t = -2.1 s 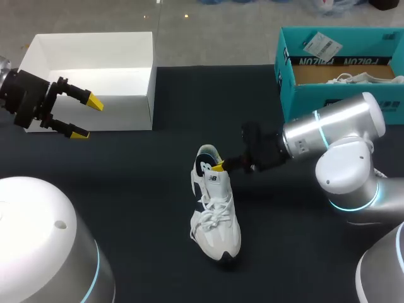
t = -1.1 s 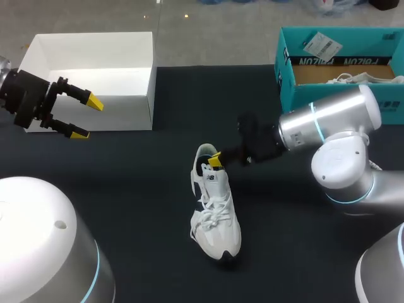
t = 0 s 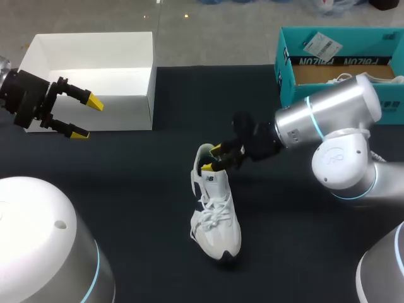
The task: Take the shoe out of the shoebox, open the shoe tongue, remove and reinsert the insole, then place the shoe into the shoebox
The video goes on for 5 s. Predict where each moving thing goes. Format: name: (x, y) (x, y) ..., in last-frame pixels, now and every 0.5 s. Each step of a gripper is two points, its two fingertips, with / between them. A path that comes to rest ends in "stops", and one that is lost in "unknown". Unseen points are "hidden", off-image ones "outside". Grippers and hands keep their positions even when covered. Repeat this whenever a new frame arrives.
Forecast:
robot's right gripper: (203, 171)/(211, 156) (204, 164)/(214, 145) (216, 151)/(222, 145) (216, 143)/(216, 143) (219, 146)/(219, 146) (204, 159)/(205, 159) (208, 163)/(208, 163) (209, 173)/(209, 173) (210, 165)/(210, 165) (215, 174)/(215, 174) (207, 174)/(207, 174)

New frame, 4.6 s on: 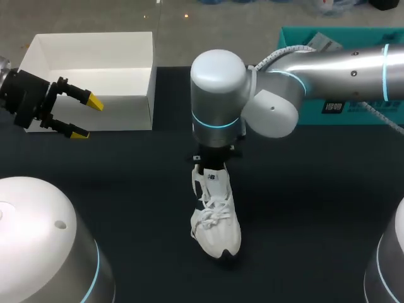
robot's right gripper: (213, 176)/(213, 176) (207, 169)/(207, 169) (214, 172)/(214, 172) (218, 172)/(218, 172) (220, 182)/(220, 182) (220, 174)/(220, 174) (221, 172)/(221, 172) (221, 177)/(221, 177) (217, 185)/(217, 185) (209, 181)/(225, 181) (202, 183)/(235, 185)

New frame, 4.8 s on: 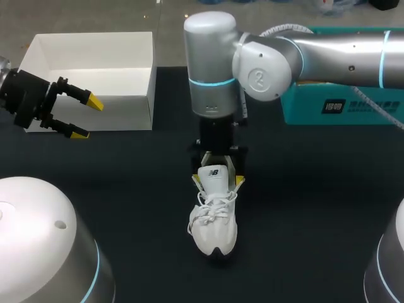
robot's right gripper: (203, 184)/(234, 185) (202, 183)/(235, 184) (203, 183)/(237, 186) (198, 180)/(232, 183) (195, 171)/(230, 174) (204, 183)/(227, 185) (213, 191)/(213, 191) (210, 186)/(210, 186) (219, 185)/(219, 185) (218, 180)/(218, 180) (210, 174)/(210, 174)

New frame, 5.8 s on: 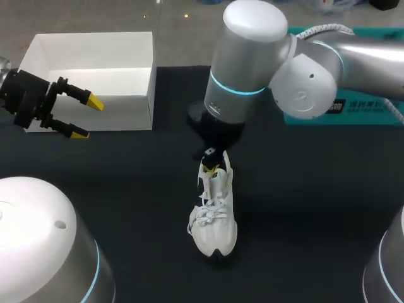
white sneaker: (214, 205) (214, 205) (214, 205) (214, 205) (214, 205) (214, 205) (213, 203) (214, 196) (232, 169) (237, 150) (242, 131)
dark printed insole: hidden hidden (215, 207) (215, 207) (215, 207) (215, 207) (214, 205) (215, 198) (232, 172) (237, 153) (243, 134)
robot's right gripper: (209, 172)/(209, 172) (208, 169)/(208, 169) (208, 157)/(208, 157) (212, 153)/(215, 134) (217, 156)/(219, 128) (215, 156)/(217, 129) (217, 155)/(218, 140) (218, 148)/(218, 145) (220, 117)/(219, 114) (224, 75)/(223, 71) (228, 71)/(228, 67)

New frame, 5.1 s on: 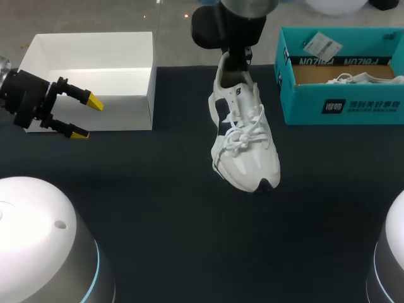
white sneaker: (243, 127) (256, 101) (286, 71) (309, 64) (313, 60) (366, 41) (387, 32) (388, 29) (392, 29) (392, 27) (380, 20)
dark printed insole: (244, 131) (257, 106) (287, 75) (310, 68) (314, 64) (366, 45) hidden hidden hidden hidden hidden
robot's right gripper: (228, 71)/(228, 67) (252, 47)/(252, 43) (295, 21)/(295, 18) (310, 19)/(310, 16) (316, 16)/(316, 12) outside outside outside outside outside outside

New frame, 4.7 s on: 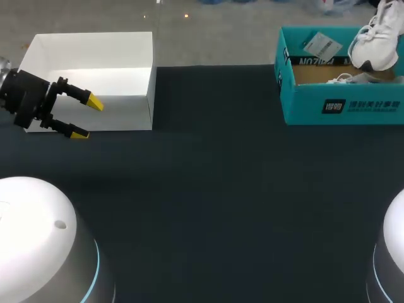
white sneaker: (384, 25) (377, 16) (372, 11) (371, 10) (370, 8) (365, 18) (360, 23) (353, 35) (351, 46) (348, 59) (347, 66)
robot's right gripper: outside outside outside outside outside outside outside outside (400, 36)/(403, 35) (396, 51)/(399, 50) (393, 64)/(396, 63)

